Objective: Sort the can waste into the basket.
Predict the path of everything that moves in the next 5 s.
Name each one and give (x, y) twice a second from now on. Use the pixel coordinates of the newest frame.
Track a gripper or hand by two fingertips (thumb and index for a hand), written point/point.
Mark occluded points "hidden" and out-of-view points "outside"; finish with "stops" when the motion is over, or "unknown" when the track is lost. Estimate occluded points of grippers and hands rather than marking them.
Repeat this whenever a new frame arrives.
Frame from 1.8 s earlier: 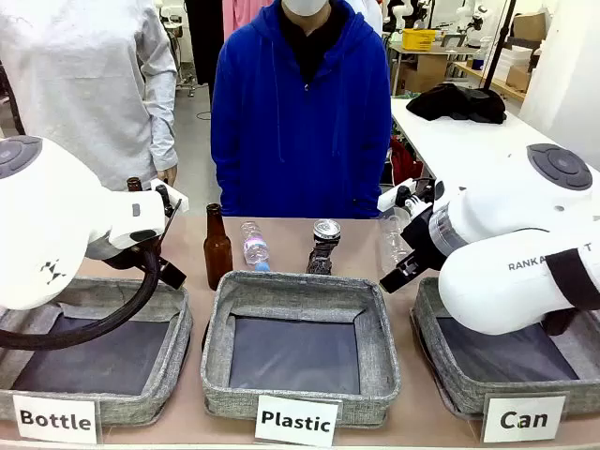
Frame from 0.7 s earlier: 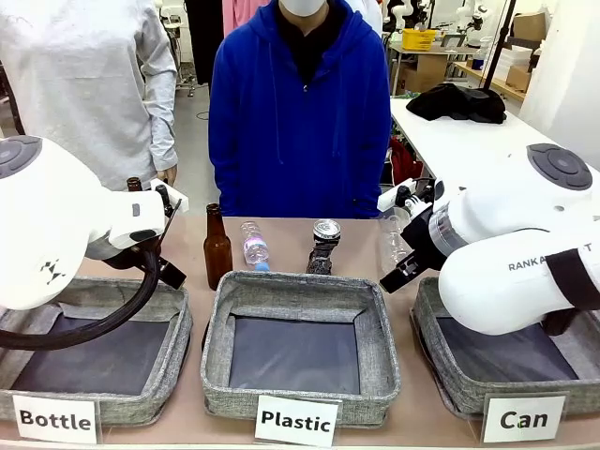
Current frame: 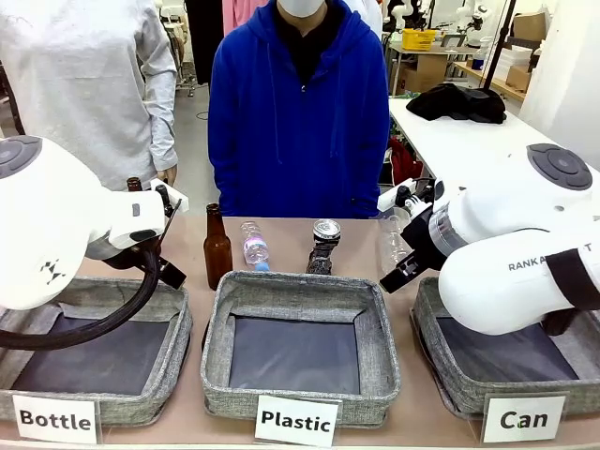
large clear plastic bottle: (398, 247) (398, 247) (398, 247) (398, 247) (398, 247) (398, 247) (398, 247) (398, 247) (398, 247) (401, 240) (381, 243)
hand on the right: outside outside outside outside outside outside outside outside (379, 210)/(393, 220) (384, 227)/(416, 239) (363, 226)/(404, 245)
robot's left gripper: (181, 287)/(148, 265) (209, 276)/(176, 258) (123, 230)/(119, 229) outside outside outside stops
robot's right gripper: (414, 263)/(383, 286) (416, 264)/(384, 281) (492, 233)/(475, 220) outside outside outside outside outside/(594, 179) (530, 211)/(498, 194) outside outside

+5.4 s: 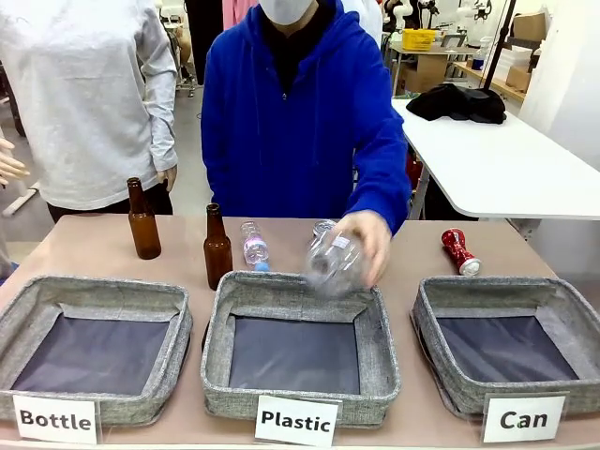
large clear plastic bottle: (336, 262) (291, 352) (296, 350) stops
small plastic bottle with blue cap: (255, 247) (255, 247) (255, 247) (255, 247) (255, 247) (255, 247) (255, 247) (255, 247) (277, 235) (301, 237) (309, 310)
hand on the left: outside outside outside outside outside outside (252, 206)/(246, 212) (263, 232)/(255, 237) (283, 223)/(272, 236) (301, 222)/(289, 242) (304, 303)/(303, 316)
hand on the right: (331, 234)/(368, 271) (300, 317)/(317, 352) (368, 191)/(371, 197) (352, 200)/(355, 208) outside outside outside outside outside outside outside
robot's right gripper: outside outside (507, 209)/(487, 192) outside/(594, 211) outside outside (474, 216)/(459, 208) (459, 219)/(442, 210) (448, 212)/(435, 211) (419, 209)/(417, 228) (422, 204)/(431, 229)

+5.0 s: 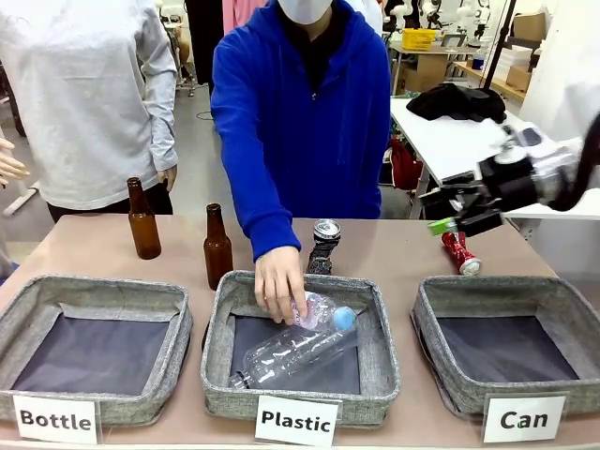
small plastic bottle with blue cap: (309, 310) (289, 316) (276, 324) (274, 328) stops
hand on the left: (304, 303)/(303, 316) (305, 241)/(299, 257) (274, 214)/(267, 222) outside outside outside outside outside (171, 215)/(143, 201) (164, 216)/(136, 210) (158, 217)/(128, 220)
robot's right gripper: (422, 204)/(431, 229) (523, 202)/(531, 227) (486, 206)/(494, 232) (404, 214)/(411, 241) (350, 238)/(355, 265) (335, 251)/(338, 277) (330, 242)/(329, 266) (323, 238)/(322, 260) (319, 247)/(319, 254) stops

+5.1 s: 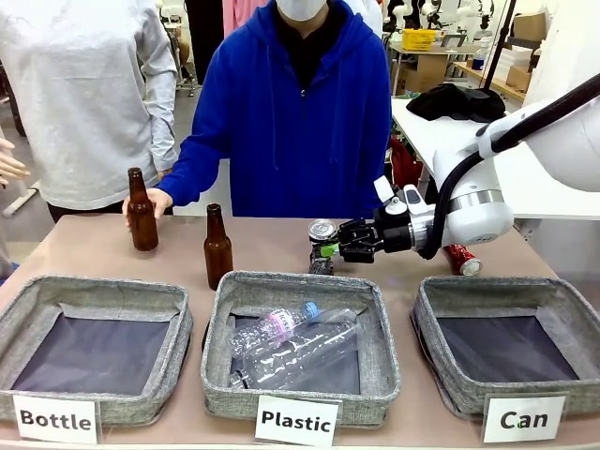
brown glass bottle: (142, 214) (109, 205) (99, 279) (103, 329) (104, 339) (91, 352) (73, 373) (69, 377) stops
brown glass bottle: (217, 250) (217, 250) (217, 250) (217, 250) (217, 250) (217, 250) (217, 250) (217, 250) (217, 250) (217, 250) (200, 252)
crushed black can: (322, 249) (375, 203) (466, 217) (537, 248) (559, 278) (558, 290) (502, 332) (488, 341) stops
hand on the left: (157, 217)/(127, 222) (128, 212)/(87, 214) (116, 272)/(86, 292) (116, 312)/(95, 344) (147, 254)/(131, 268) (217, 201)/(208, 201) (234, 201)/(225, 199) (230, 202)/(223, 200) (232, 203)/(224, 202) (234, 228)/(213, 233) (218, 251)/(184, 263)
robot's right gripper: (320, 243)/(320, 252) (369, 189)/(373, 199) (467, 196)/(479, 206) (530, 236)/(539, 246) (552, 275)/(562, 287) (544, 269)/(570, 295) (542, 271)/(566, 294) (532, 250)/(550, 270) (520, 231)/(536, 215) (530, 238)/(542, 201) (530, 236)/(542, 199)

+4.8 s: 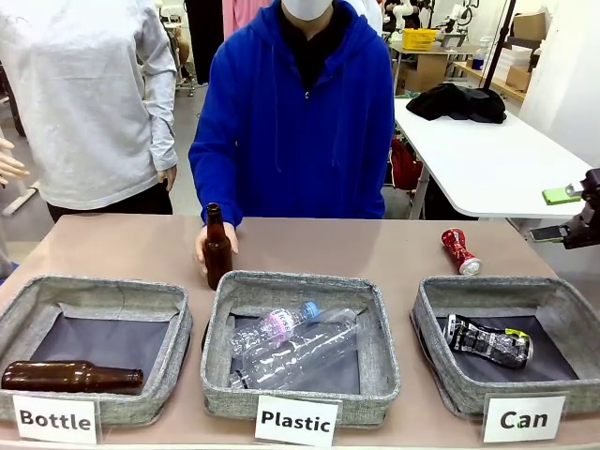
brown glass bottle: (217, 250) (175, 255) (132, 260) (105, 277) (99, 312) (93, 346) stops
hand on the left: (236, 252)/(202, 262) (190, 250)/(158, 266) (144, 247)/(115, 271) (121, 238)/(96, 262) (132, 218)/(113, 232) (142, 198)/(129, 202) outside outside outside outside outside
robot's left gripper: outside outside outside outside outside outside outside outside/(11, 182) (71, 170)/(71, 208) stops
robot's right gripper: (532, 236)/(544, 199) (530, 236)/(541, 199) (530, 236)/(541, 199) (532, 235)/(539, 201) (536, 220)/(508, 209) (502, 235)/(464, 229) (512, 231)/(471, 227) (491, 243)/(449, 240) (478, 247)/(438, 244) (478, 249)/(440, 246) (459, 257)/(450, 256)

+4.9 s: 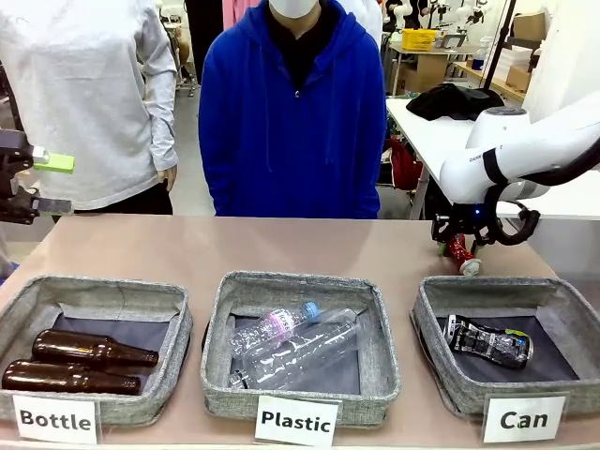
crushed red can: (460, 251) (457, 251) (467, 244) (488, 227) (517, 274) (551, 310) (545, 333) (531, 370) stops
robot's right gripper: (459, 256)/(452, 255) (459, 258)/(445, 256) (460, 252)/(450, 250) (481, 232)/(472, 232) (496, 280)/(496, 285) (529, 319)/(558, 333) (528, 309)/(575, 331) (524, 305)/(576, 330) (516, 283)/(552, 285) (500, 231)/(512, 192) (495, 224)/(504, 181)

